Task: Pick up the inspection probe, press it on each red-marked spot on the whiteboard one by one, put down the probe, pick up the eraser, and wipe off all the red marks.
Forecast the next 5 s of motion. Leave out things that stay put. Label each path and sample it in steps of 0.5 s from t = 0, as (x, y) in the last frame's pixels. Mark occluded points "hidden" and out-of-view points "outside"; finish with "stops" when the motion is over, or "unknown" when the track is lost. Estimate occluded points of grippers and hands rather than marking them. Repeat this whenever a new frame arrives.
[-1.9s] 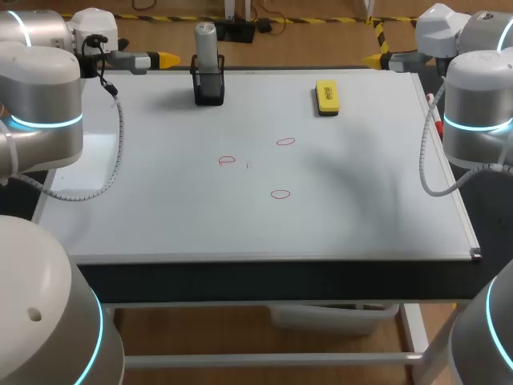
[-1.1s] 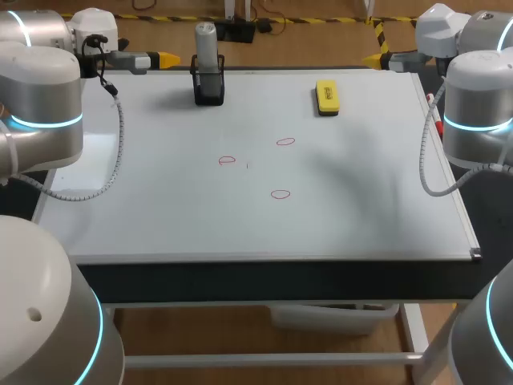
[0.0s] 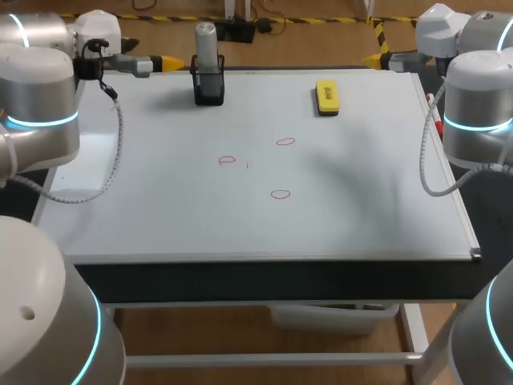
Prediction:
grey cylindrical inspection probe: (208, 61) (208, 61) (208, 61) (208, 61) (208, 61) (208, 61) (208, 61) (208, 61) (208, 56) (206, 50) (206, 41)
robot's left gripper: (158, 51) (168, 57) (182, 54) (194, 44) (208, 39) (217, 39) (222, 39) (220, 38) (219, 39) (215, 33) (217, 22)

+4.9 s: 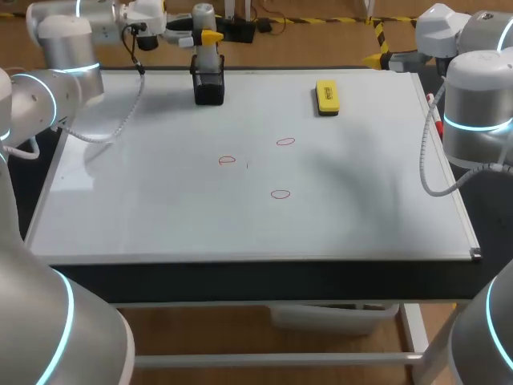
grey cylindrical inspection probe: (206, 43) (204, 31) (190, 23) (166, 34) (147, 53) (141, 60) (139, 63) stops
robot's left gripper: (217, 25) (216, 8) outside (175, 12) (155, 35) (147, 44) stops
robot's right gripper: (388, 43) (388, 43) (388, 43) (388, 43) (388, 43) (388, 43) (388, 43) (382, 45) (370, 39) (354, 44) (347, 52)

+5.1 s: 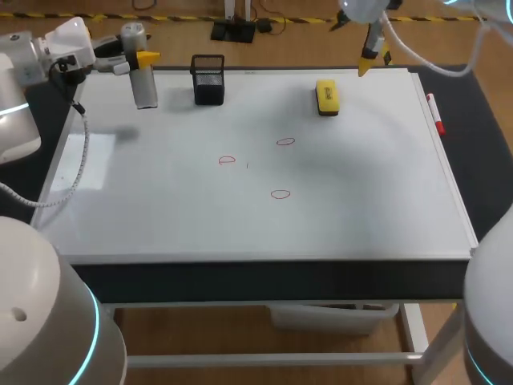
yellow whiteboard eraser: (327, 98) (327, 98) (327, 98) (327, 98) (327, 98) (327, 98) (327, 98) (328, 98) (333, 96) (348, 93) (382, 103)
robot's right gripper: (346, 53) (343, 52) (333, 52) (323, 69) (324, 83) (325, 89) (330, 94) (330, 95) (332, 95) (349, 90) (384, 101)

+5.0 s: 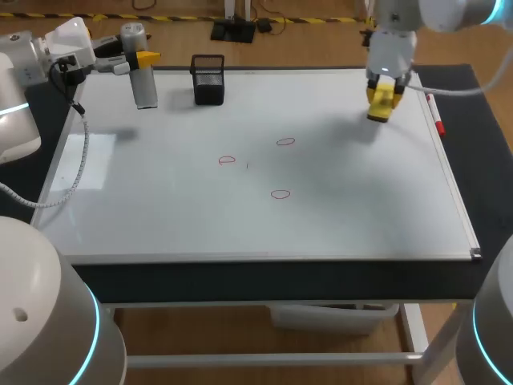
grey cylindrical inspection probe: (140, 66) (140, 66) (140, 66) (156, 76) (172, 86) (192, 99) (211, 110) (221, 118) (222, 120) stops
yellow whiteboard eraser: (382, 103) (410, 115) (414, 120) stops
robot's left gripper: (148, 45) (148, 45) (148, 45) (148, 45) (173, 57) (206, 81) (223, 92) (234, 99) (236, 99) (235, 103) (236, 104)
robot's right gripper: (384, 101) (412, 115) (417, 120) stops

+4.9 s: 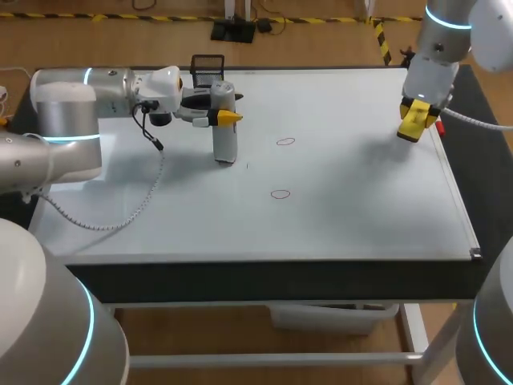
grey cylindrical inspection probe: (224, 122) (224, 122) (224, 122) (216, 110) (202, 98) (161, 86) (122, 83) (100, 83) stops
yellow whiteboard eraser: (414, 120) (414, 120) (414, 120) (414, 120) (414, 120) (414, 120) (414, 120) (414, 120) (388, 119) (338, 126) (290, 132)
robot's left gripper: (236, 104) (236, 105) (235, 105) (234, 101) (211, 79) (166, 65) (127, 62) (107, 62) stops
robot's right gripper: (417, 120) (417, 120) (417, 120) (417, 120) (417, 120) (417, 120) (417, 120) (417, 120) (397, 117) (339, 125) (291, 132)

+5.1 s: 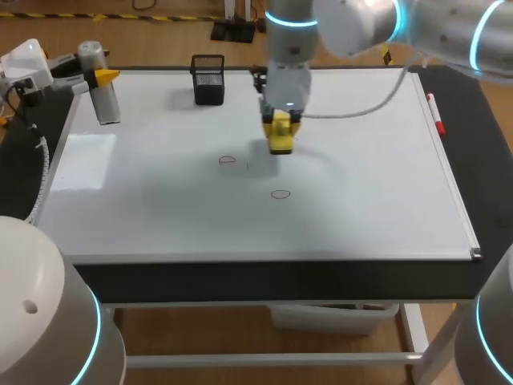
yellow whiteboard eraser: (281, 133) (257, 140) (234, 146) (217, 152) (222, 156) (229, 157) (240, 154) (246, 146) (255, 132) (285, 117) (325, 106)
robot's right gripper: (282, 133) (247, 140) (222, 146) (214, 149) (219, 154) (229, 154) (241, 151) (246, 145) (254, 130) (284, 115) (327, 105)

